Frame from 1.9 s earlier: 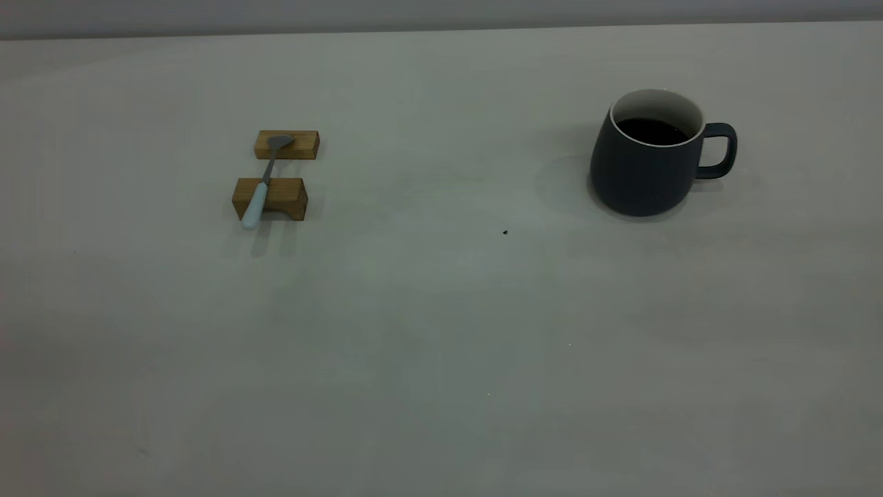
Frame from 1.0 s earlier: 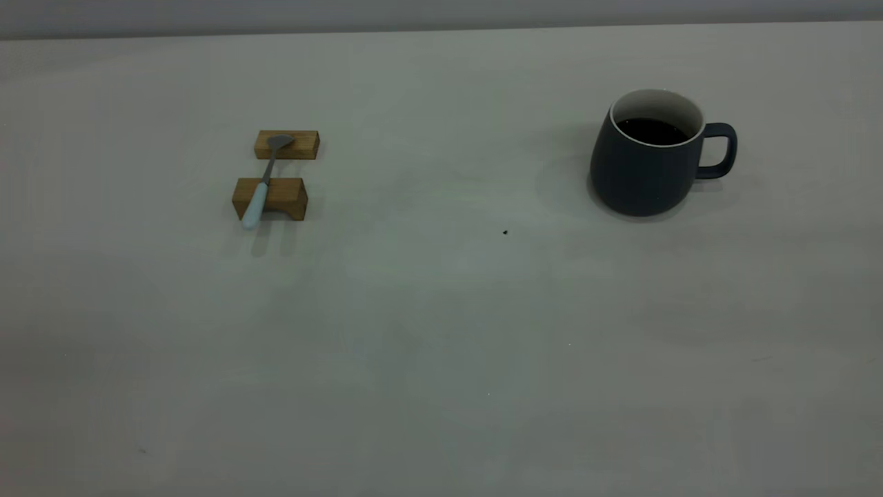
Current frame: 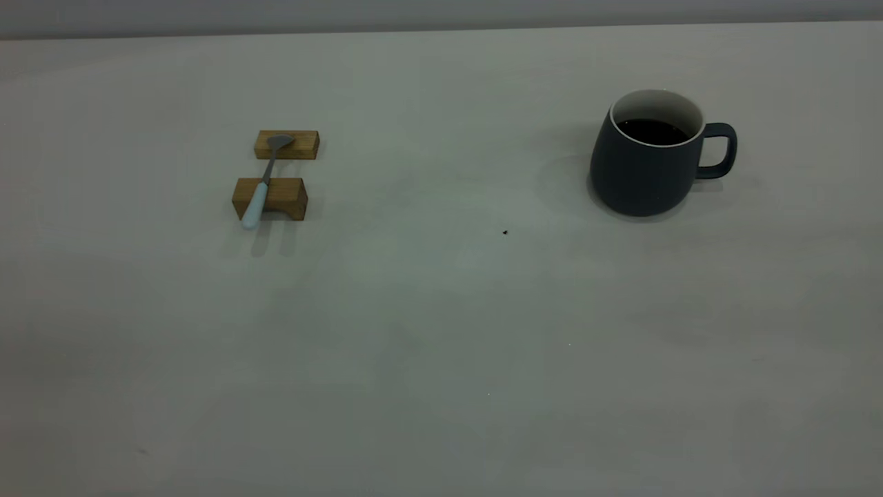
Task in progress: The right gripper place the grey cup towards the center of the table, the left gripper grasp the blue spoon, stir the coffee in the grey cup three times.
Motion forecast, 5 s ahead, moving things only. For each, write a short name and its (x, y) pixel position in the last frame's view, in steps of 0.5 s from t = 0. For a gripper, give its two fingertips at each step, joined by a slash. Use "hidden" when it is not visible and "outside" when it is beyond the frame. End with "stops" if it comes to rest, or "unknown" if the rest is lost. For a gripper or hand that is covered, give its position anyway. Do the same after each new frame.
dark grey cup of coffee: (655, 153) (655, 153) (655, 153) (655, 153) (655, 153) (642, 149) (591, 151) (517, 156) (471, 156) stops
robot's right gripper: outside outside (859, 53)/outside (744, 133)/(749, 87) (729, 148)/(729, 106) (703, 187)/(704, 146) (632, 196)/(632, 155) (559, 192)/(560, 150) (513, 190)/(513, 148) (588, 100)/(614, 76) outside

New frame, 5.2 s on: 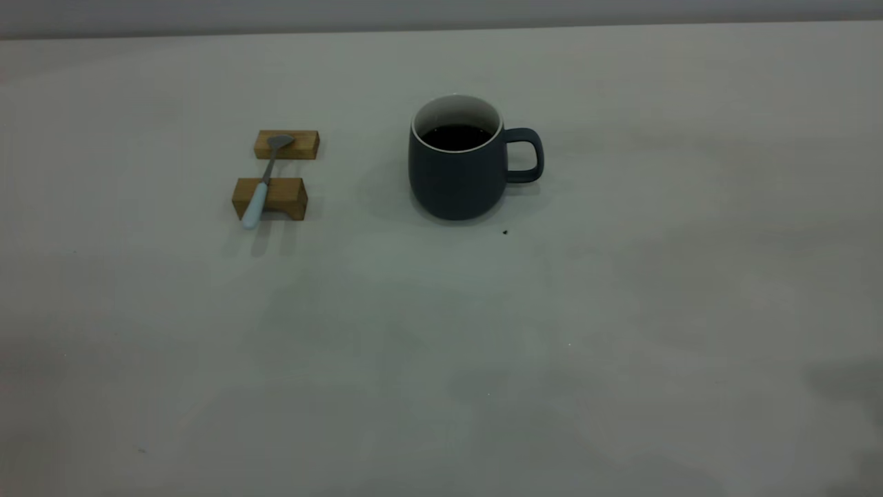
robot's left gripper: outside outside outside outside outside outside outside outside outside/(56, 131) (157, 180)/(223, 182) (206, 198)/(265, 201)

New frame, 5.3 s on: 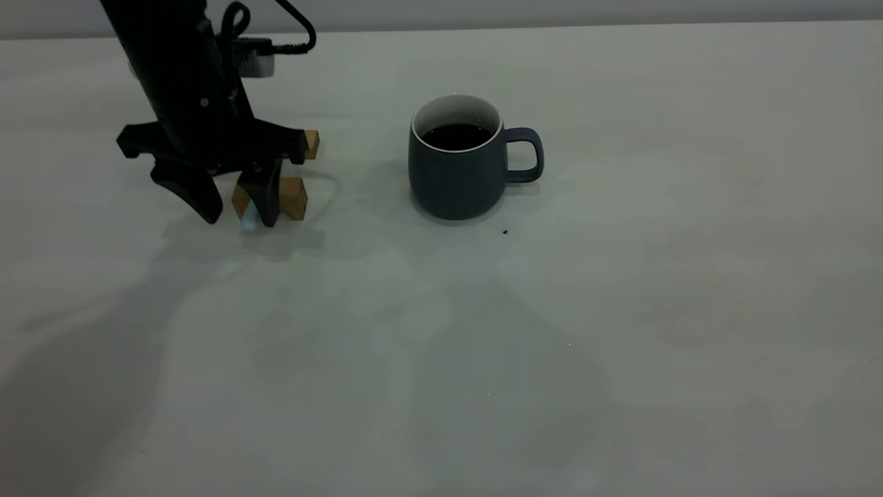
blue-handled spoon: (266, 181) (266, 181) (236, 149) hidden hidden hidden (457, 36) (464, 99) (463, 98) (487, 104) (487, 113)
robot's left gripper: (216, 214)/(274, 217) (228, 228)/(275, 229) (238, 188)/(253, 188) (327, 76)/(343, 64) outside outside outside (505, 66)/(500, 57) (484, 59)/(478, 50) (539, 64)/(536, 55) (489, 71)/(484, 64)

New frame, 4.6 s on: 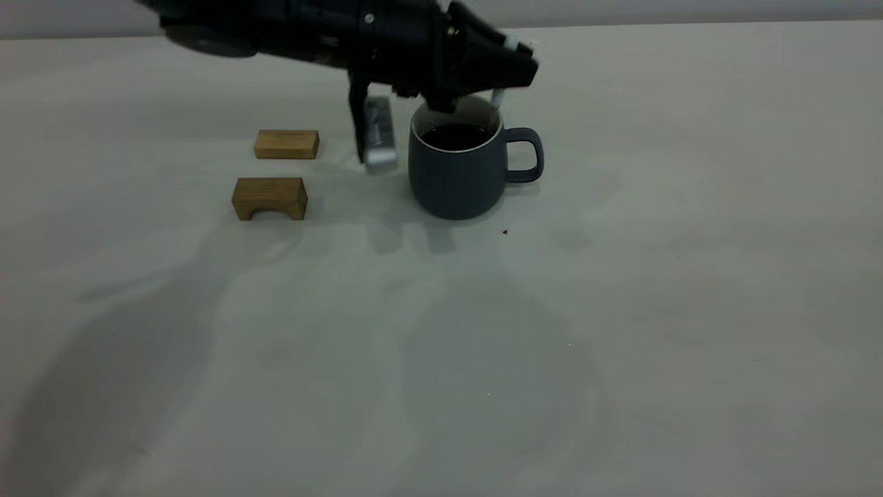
blue-handled spoon: (494, 106) (486, 115) (477, 124) (455, 124) (471, 130) stops
robot's left gripper: (531, 74)/(527, 65) (488, 70)/(483, 63) (520, 94)/(518, 85) (493, 76)/(488, 69) (524, 99)/(519, 92) (508, 99)/(502, 86) (485, 36)/outside outside outside outside outside

